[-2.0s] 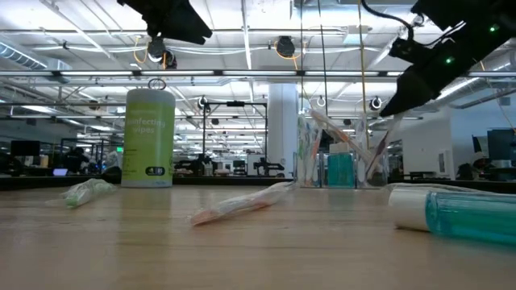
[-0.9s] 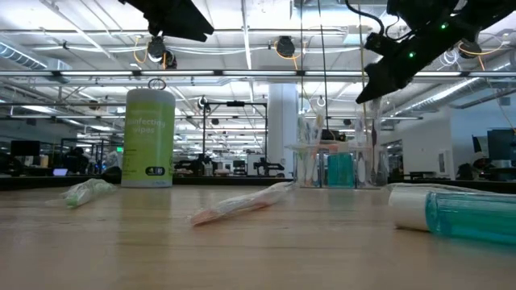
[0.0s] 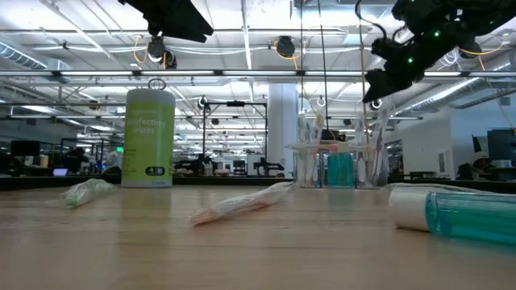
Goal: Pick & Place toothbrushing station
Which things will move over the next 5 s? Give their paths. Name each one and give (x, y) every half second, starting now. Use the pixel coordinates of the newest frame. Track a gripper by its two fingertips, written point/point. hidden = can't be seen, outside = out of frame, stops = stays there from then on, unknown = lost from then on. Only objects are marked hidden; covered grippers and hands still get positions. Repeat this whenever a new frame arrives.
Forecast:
wrapped orange toothbrush: (331, 147) (331, 147) (331, 147) (332, 147) (333, 147) (334, 147) (334, 120) (341, 73) (359, 114) (368, 135) (369, 145)
robot's left gripper: (207, 40)/(213, 33) (207, 40)/(213, 33) (212, 30)/(218, 23) (212, 32)/(217, 25) (212, 35)/(216, 26) (212, 35)/(216, 26) (212, 35)/(215, 26) (212, 35)/(215, 26) stops
robot's right gripper: (365, 101)/(374, 97) (339, 60)/(344, 62) (310, 116)/(311, 115) (305, 142)/(307, 139) (313, 146)/(314, 143) (314, 144)/(314, 144) (313, 111)/(313, 111) (326, 50)/(326, 50) (350, 86)/(350, 86) (363, 111)/(363, 111) (363, 127)/(364, 128)

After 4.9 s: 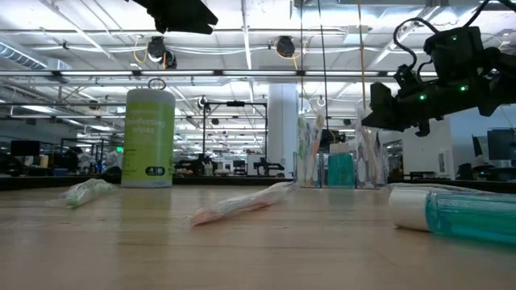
robot's left gripper: (213, 31)/(217, 23) (212, 34)/(216, 25) (209, 34)/(213, 21) (205, 31)/(207, 14) (173, 81)/(181, 62) (101, 157)/(125, 149) (74, 178)/(101, 170) outside outside outside outside
robot's right gripper: (362, 123)/(363, 123) (360, 124)/(365, 126) (357, 114)/(366, 116) (359, 84)/(368, 87) (348, 60)/(346, 69) (329, 69)/(328, 75) (328, 65)/(327, 70) (325, 43)/(325, 45) (328, 52)/(326, 48) (331, 61)/(329, 60) (332, 64)/(329, 66)

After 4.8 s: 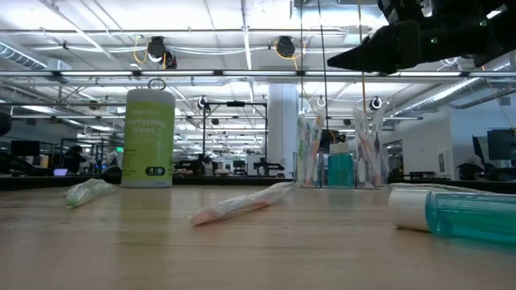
wrapped blue toothbrush: hidden hidden hidden (230, 47) (270, 41) (289, 49) (302, 78) (311, 112) (312, 134) (311, 141) (308, 142)
robot's left gripper: outside outside (96, 107)/(94, 107) (270, 1)/outside outside (303, 11)/(304, 10) (304, 55)/(304, 55) (324, 74)/(325, 74) (323, 109)/(325, 109) (329, 115)/(330, 115) (312, 116)/(314, 117)
robot's right gripper: (331, 60)/(329, 62) (332, 65)/(330, 68) (331, 58)/(329, 62) (337, 43)/(331, 55) (315, 56)/(312, 69) (307, 44)/(305, 59) (346, 118)/(347, 118) (357, 103)/(360, 103) (359, 107)/(363, 108) (375, 127)/(378, 132) (376, 127)/(378, 132)

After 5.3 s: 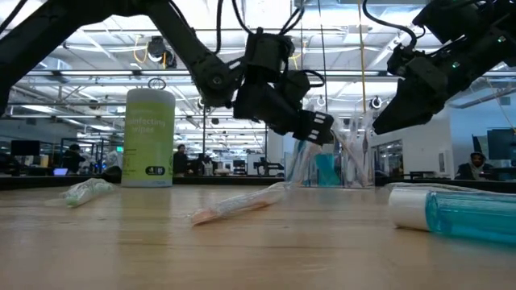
wrapped orange toothbrush: (349, 150) (348, 150) (348, 150) (348, 150) (348, 150) (348, 150) (348, 150) (348, 150) (348, 150) (353, 152) (360, 155)
wrapped blue toothbrush: (306, 143) (306, 143) (310, 145) (310, 145) (310, 145) (310, 145) (310, 145) (310, 145) (310, 145) (314, 146) (321, 147)
wrapped light green toothbrush: (443, 193) (443, 193) (443, 193) (443, 193) (443, 193) (445, 193) (434, 172) (382, 116) (348, 101) (364, 137) (370, 142)
clear toothbrush holder: (330, 170) (330, 170) (330, 170) (330, 170) (330, 170) (330, 170) (330, 170) (330, 170) (330, 170) (334, 170) (340, 170)
teal mouthwash bottle: (325, 166) (325, 166) (325, 166) (325, 166) (325, 166) (325, 166) (325, 166) (325, 166) (325, 166) (330, 166) (338, 166)
robot's left gripper: (303, 126)/(311, 128) (279, 94)/(295, 98) (236, 46)/(245, 40) (227, 76)/(232, 64) (225, 84)/(229, 74) (225, 85)/(229, 74) (225, 84)/(230, 73) (226, 83)/(230, 72) stops
robot's right gripper: (375, 125)/(377, 131) (367, 116)/(370, 123) (333, 76)/(333, 87) (354, 139)/(354, 143) (416, 170)/(424, 174) (418, 189)/(425, 194) (417, 190)/(417, 190) (331, 69)/(331, 70) (340, 79)/(340, 79) (356, 116)/(356, 117) (359, 118)/(364, 118)

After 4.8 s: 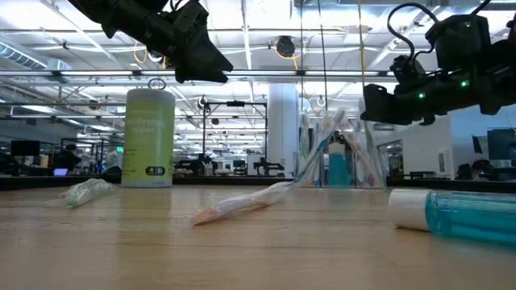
wrapped green toothbrush: (87, 193) (87, 193) (87, 193) (87, 193) (87, 193) (87, 193) (85, 193) (82, 189) (150, 129) (210, 87) (281, 84)
robot's left gripper: (228, 80)/(232, 69) (228, 80)/(232, 69) (225, 85)/(229, 74) (171, 110)/(169, 86) (97, 135)/(105, 121) (75, 169)/(102, 157) (80, 193)/(109, 180) (87, 193)/(97, 189) (182, 120)/(182, 120) (210, 57)/(210, 57) (284, 57)/(284, 57)
robot's right gripper: (362, 118)/(364, 119) (359, 117)/(368, 117) (363, 84)/(373, 88) (363, 84)/(370, 86) (365, 71)/(372, 74) (368, 59)/(375, 64) (370, 52)/(377, 58) (370, 52)/(377, 59) (369, 56)/(375, 62) (366, 71)/(372, 78) (365, 79)/(372, 86)

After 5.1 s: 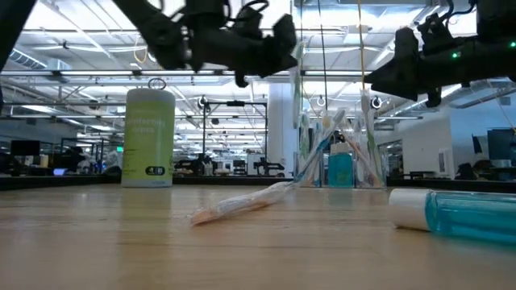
wrapped green toothbrush: (297, 85) (312, 119) (311, 141) (310, 141) (310, 142) (310, 143) (310, 143) (310, 143) hidden (310, 143) (310, 143)
teal mouthwash bottle: (466, 215) (466, 215) (466, 215) (466, 215) (466, 215) (466, 215) (466, 215) (466, 215) (473, 215) (477, 186) (407, 137)
robot's left gripper: (295, 61)/(295, 61) (316, 91)/(316, 91) (314, 123)/(315, 122) (309, 122)/(312, 122) (298, 127)/(309, 129) (273, 83)/(282, 83) (316, 64)/(297, 46) (412, 120)/(406, 100) (425, 208)/(428, 211) (421, 204)/(420, 203) (351, 130)/(349, 130)
robot's right gripper: (365, 80)/(372, 87) (365, 83)/(372, 89) (365, 83)/(372, 88) (359, 55)/(359, 65) (359, 54)/(360, 64) (359, 53)/(359, 63) (356, 57)/(357, 66) (355, 69)/(357, 79) (356, 76)/(357, 86) (356, 75)/(357, 85) (366, 67)/(360, 77)

